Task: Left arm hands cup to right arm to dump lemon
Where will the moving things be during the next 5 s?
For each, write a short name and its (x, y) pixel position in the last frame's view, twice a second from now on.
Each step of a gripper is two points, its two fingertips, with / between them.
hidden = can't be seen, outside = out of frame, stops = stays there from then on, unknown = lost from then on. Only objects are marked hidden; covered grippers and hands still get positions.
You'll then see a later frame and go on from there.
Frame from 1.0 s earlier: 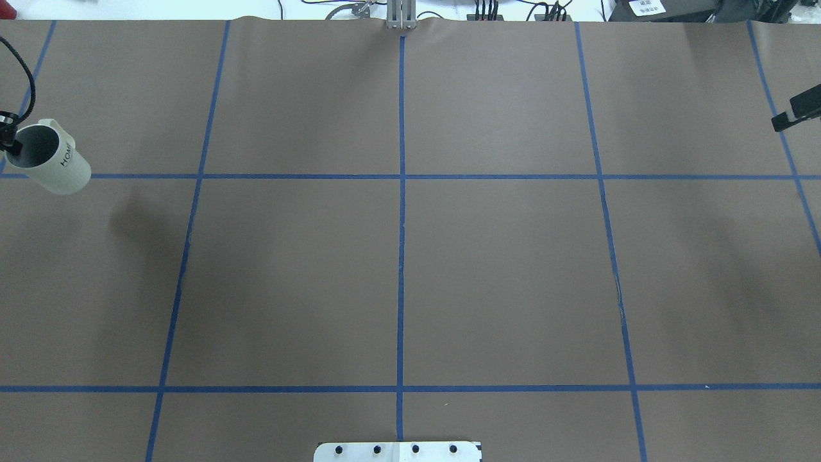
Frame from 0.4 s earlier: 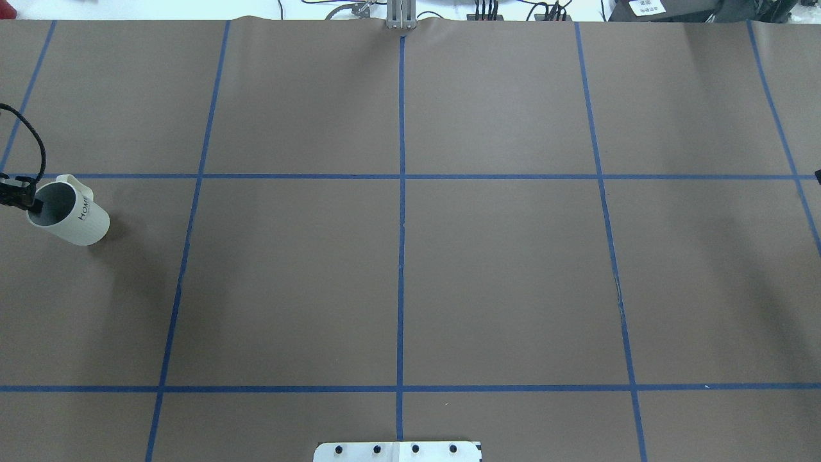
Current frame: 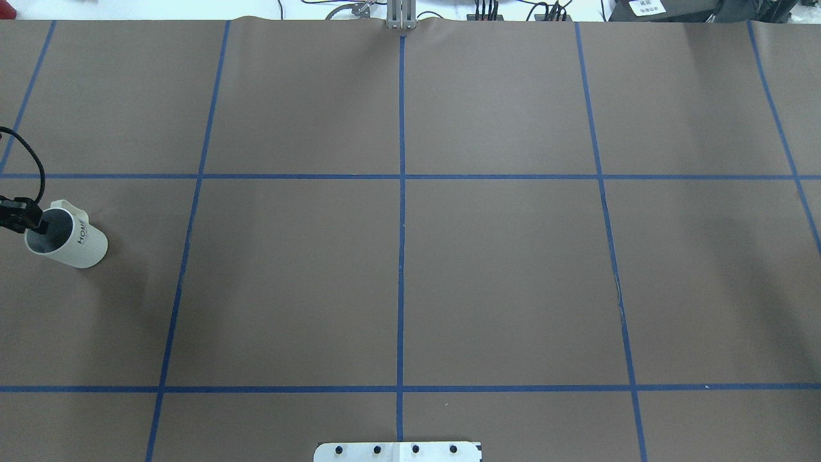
robot's left gripper: (29, 228)/(40, 229) (4, 229)/(53, 232) outside/(23, 214) outside outside outside outside stops

